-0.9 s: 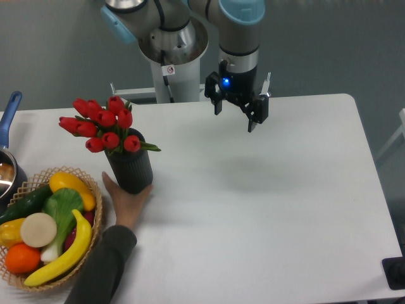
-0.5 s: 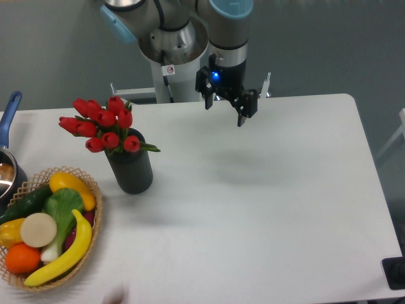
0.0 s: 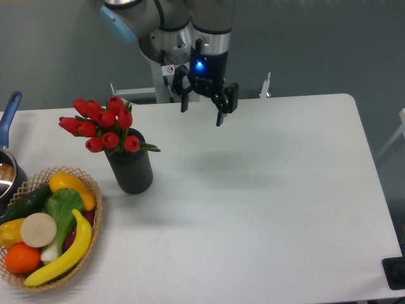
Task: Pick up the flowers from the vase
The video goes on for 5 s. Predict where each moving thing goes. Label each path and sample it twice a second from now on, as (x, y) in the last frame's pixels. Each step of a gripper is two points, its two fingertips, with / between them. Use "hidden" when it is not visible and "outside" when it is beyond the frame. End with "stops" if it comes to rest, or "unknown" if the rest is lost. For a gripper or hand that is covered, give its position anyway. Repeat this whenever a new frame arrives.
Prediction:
red tulip bouquet: (109, 130) (109, 130) (109, 130) (109, 130) (109, 130) (108, 132) (108, 134) (110, 131) (110, 121) (115, 105) (126, 84)
dark cylindrical vase: (129, 162) (129, 162) (129, 162) (129, 162) (129, 162) (130, 163) (134, 165) (140, 165) stops
gripper: (219, 124)/(186, 111) (183, 130)/(151, 114) (156, 130)/(126, 109) (147, 136)/(120, 112) (137, 148)/(112, 122) (125, 149)/(112, 134) (120, 142)/(120, 142) (121, 139)/(121, 139) (119, 130)/(119, 130) (122, 118)/(122, 118) (134, 101)/(134, 101)

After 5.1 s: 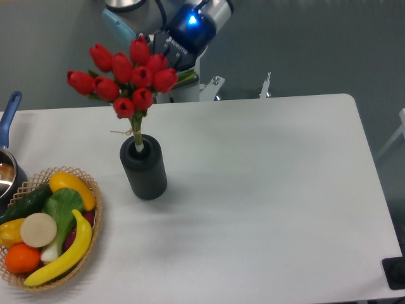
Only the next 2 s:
red tulip bouquet: (128, 82) (162, 65) (201, 69) (225, 89) (220, 105)
gripper: (135, 99)/(135, 99) (165, 83)/(165, 83) (204, 87)/(204, 87) (230, 95)/(230, 95) (231, 95)/(231, 95)

